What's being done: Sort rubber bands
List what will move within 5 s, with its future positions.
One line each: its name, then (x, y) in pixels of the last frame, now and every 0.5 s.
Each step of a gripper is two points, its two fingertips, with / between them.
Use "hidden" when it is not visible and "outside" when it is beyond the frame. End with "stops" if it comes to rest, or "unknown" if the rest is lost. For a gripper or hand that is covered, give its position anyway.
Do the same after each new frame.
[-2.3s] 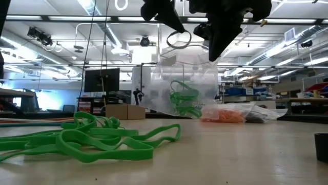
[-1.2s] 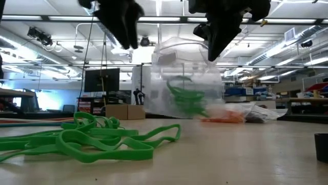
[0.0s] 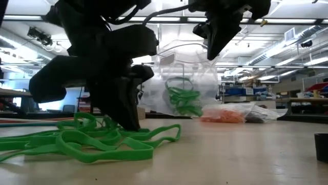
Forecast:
green rubber band: (126, 132) (152, 45) (170, 45) (187, 62) (196, 87) (197, 88) (198, 88) (197, 88) (195, 88) (195, 89) (197, 90)
green rubber band: (111, 122) (124, 125) (124, 125) (124, 125) (124, 125) (124, 125) (125, 126) (135, 114) (159, 71) (174, 38) (176, 69)
robot's left gripper: (135, 133)/(134, 133) (158, 45)/(158, 45) (178, 24)/(178, 24) (179, 45)/(177, 47) (169, 20)/(166, 23) (146, 60)/(129, 59) (131, 116)/(120, 118) (128, 130)/(125, 132) (157, 65)/(157, 65) (175, 33)/(175, 33) (174, 41)/(172, 42)

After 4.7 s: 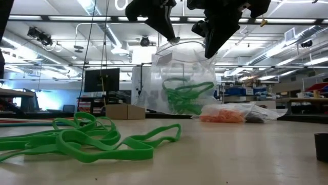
clear plastic zip bag: (178, 79) (180, 79) (181, 80) (179, 78) (177, 77) (177, 77) (177, 77) (180, 78) (186, 80) (185, 80) (181, 79)
green rubber band: (195, 89) (199, 91) (199, 93) (198, 92) (196, 91) (197, 90) (195, 90) (201, 91) (208, 91) (206, 92) (201, 93)
green rubber band: (174, 41) (178, 88) (179, 94) (176, 92) (174, 91) (174, 91) (173, 91) (177, 93) (184, 95) (183, 95) (179, 95)
green rubber band: (152, 137) (152, 137) (152, 137) (152, 137) (150, 136) (145, 116) (171, 33) (171, 37) (166, 45) (173, 58) (178, 67)
robot's left gripper: (174, 40)/(173, 40) (174, 41)/(171, 43) (148, 19)/(132, 10) (168, 89)/(167, 86) (165, 127)/(163, 128) (158, 96)/(157, 96) (176, 17)/(176, 17) (176, 33)/(176, 33) (174, 47)/(173, 48) (177, 28)/(176, 33) (137, 36)/(130, 34)

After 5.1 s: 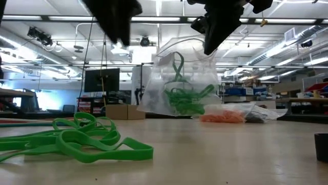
green rubber band: (178, 67) (176, 66) (176, 67) (177, 67) (177, 68) (177, 68) (176, 68) (178, 68) (180, 76) (183, 88) (183, 89)
green rubber band: (99, 125) (99, 125) (105, 98) (114, 97) (117, 127) (116, 126) (114, 106) (129, 53) (159, 26) (170, 46) (167, 66)
green rubber band: (74, 124) (76, 124) (93, 104) (112, 101) (122, 127) (123, 128) (120, 118) (109, 112) (99, 126) stops
green rubber band: (95, 131) (95, 131) (79, 120) (118, 129) (118, 131) (117, 131) (112, 131) (107, 131) stops
robot's left gripper: (128, 44)/(117, 41) (105, 122)/(90, 128) (107, 90)/(106, 90) (121, 78)/(113, 77) (95, 112)/(89, 111) (101, 129)/(96, 130) (99, 120)/(99, 120) (141, 27)/(141, 27) (165, 16)/(165, 16) (172, 40)/(172, 40) (166, 35)/(163, 35)

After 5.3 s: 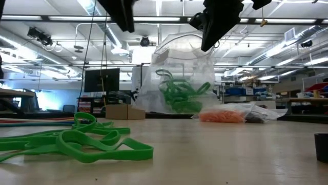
clear plastic zip bag: (177, 76) (182, 76) (182, 76) (179, 75) (182, 75) (181, 74) (175, 70) (172, 64) (177, 63) (183, 64) (203, 79)
green rubber band: (174, 88) (179, 89) (178, 89) (175, 88) (176, 88) (175, 87) (170, 84) (167, 81) (174, 81) (181, 82) (199, 99)
green rubber band: (197, 91) (203, 88) (204, 87) (201, 88) (204, 86) (203, 85) (197, 82) (187, 73) (189, 70) (199, 74) (224, 96)
green rubber band: (173, 92) (177, 94) (177, 94) (174, 93) (176, 93) (175, 93) (170, 90) (167, 86) (173, 87) (180, 88) (200, 105)
green rubber band: (182, 89) (188, 90) (188, 90) (185, 90) (187, 90) (186, 90) (180, 87) (175, 82) (180, 81) (188, 82) (210, 101)
green rubber band: (165, 79) (166, 81) (165, 82) (163, 81) (163, 82) (162, 82) (156, 78) (158, 76) (164, 76) (169, 76) (185, 96)
green rubber band: (99, 126) (100, 126) (103, 125) (104, 120) (104, 122) (105, 123) (121, 80) (150, 41) (164, 32) (167, 29) hidden
robot's left gripper: (133, 32)/(127, 31) (113, 96)/(106, 101) (111, 130)/(108, 131) (119, 103)/(119, 103) (111, 115)/(105, 118) (112, 129)/(110, 129) (128, 90)/(128, 90) (165, 31)/(165, 31) (167, 26)/(167, 26) (171, 22)/(171, 22) outside
robot's right gripper: (204, 50)/(204, 50) (203, 48)/(203, 48) (203, 48)/(203, 48) (202, 48)/(202, 48) (202, 47)/(202, 47) (200, 46)/(200, 46) (200, 46)/(200, 46) (191, 37)/(191, 37) (197, 43)/(197, 43) (202, 42)/(202, 42) (225, 56)/(225, 56)

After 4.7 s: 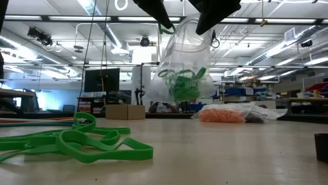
clear plastic zip bag: (182, 64) (217, 89) (200, 78) (200, 76) (206, 76) (204, 76) (211, 78) (209, 78) (205, 76) (200, 74) (201, 74)
green rubber band: (179, 81) (213, 112) (194, 104) (194, 103) (198, 103) (196, 104) (202, 105) (199, 105) (195, 104) (190, 103) (191, 104)
green rubber band: (198, 77) (241, 109) (221, 101) (224, 100) (230, 99) (229, 99) (235, 103) (233, 102) (229, 101) (225, 100) (227, 99)
green rubber band: (178, 87) (215, 116) (196, 108) (197, 107) (202, 107) (200, 108) (206, 109) (203, 109) (199, 109) (194, 108) (195, 108)
green rubber band: (186, 81) (225, 114) (206, 104) (207, 103) (212, 103) (210, 104) (216, 106) (214, 106) (209, 105) (204, 104) (206, 104)
green rubber band: (168, 75) (197, 110) (175, 98) (171, 97) (177, 100) (175, 99) (180, 100) (178, 100) (173, 100) (169, 99) (169, 100)
green rubber band: (167, 28) hidden hidden (189, 40) (189, 51) (187, 89) (202, 95) (202, 95) (200, 94) stops
green rubber band: (33, 138) (33, 138) (33, 138) (33, 138) (33, 138) (33, 138) (33, 138) (33, 138) (61, 98) (89, 58) (126, 52)
robot's left gripper: (170, 22)/(170, 22) outside outside (193, 35)/(193, 35) (196, 44)/(194, 39) (187, 42)/(184, 27) (137, 14)/outside (85, 107)/(68, 102) (72, 143)/(61, 148) (92, 74)/(92, 74) (168, 10)/(168, 10)
robot's right gripper: (203, 42)/(203, 42) (228, 63)/(228, 63) (218, 50)/(218, 50) (220, 47)/(220, 47) (219, 46)/(219, 46) (219, 46)/(219, 46) (225, 48)/(225, 48) (224, 46)/(224, 46) (218, 45)/(218, 45) stops

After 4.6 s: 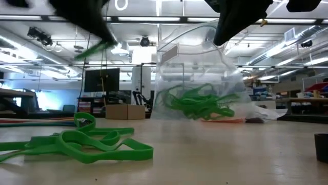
clear plastic zip bag: (199, 74) (201, 74) (203, 75) (210, 77) (206, 77) (201, 76) (200, 76) stops
green rubber band: (189, 103) (191, 104) (194, 105) (213, 105) (207, 105) (195, 105) (191, 103) (188, 103) stops
green rubber band: (224, 100) (228, 99) (231, 98) (245, 95) (239, 97) (229, 99) (225, 100) stops
green rubber band: (193, 107) (196, 108) (199, 109) (217, 109) (211, 109) (200, 109) (196, 108) (193, 108) stops
green rubber band: (203, 104) (206, 104) (209, 105) (226, 102) (219, 103) (208, 105) (205, 105) (202, 105) stops
green rubber band: (168, 99) (169, 100) (170, 102) (185, 106) (182, 104) (176, 103) (172, 102) (170, 101) stops
green rubber band: (197, 94) (200, 94) (202, 94) (217, 94) (211, 96) (201, 98) (199, 97) (197, 97) stops
green rubber band: (95, 50) (134, 52) (174, 55) (187, 72) (188, 98) (185, 102) (181, 101) (179, 101) stops
green rubber band: (110, 131) (110, 131) (110, 131) (110, 131) (110, 131) (110, 131) (110, 131) (118, 113) (140, 65) (162, 18) (177, 38)
robot's left gripper: (112, 46)/(112, 46) (175, 10)/(175, 10) (190, 41)/(191, 41) (188, 37)/(190, 30) (168, 51)/(169, 49) (135, 15)/(133, 11) (112, 93)/(107, 89) (110, 134)/(109, 137) (131, 62)/(131, 62) (167, 11)/(167, 11) (182, 32)/(182, 32)
robot's right gripper: (217, 43)/(217, 43) (217, 43)/(217, 43) (215, 43)/(215, 43) (215, 43)/(215, 43) (214, 44)/(214, 44) (213, 46)/(213, 46) (212, 46)/(212, 46) (209, 47)/(209, 47) stops

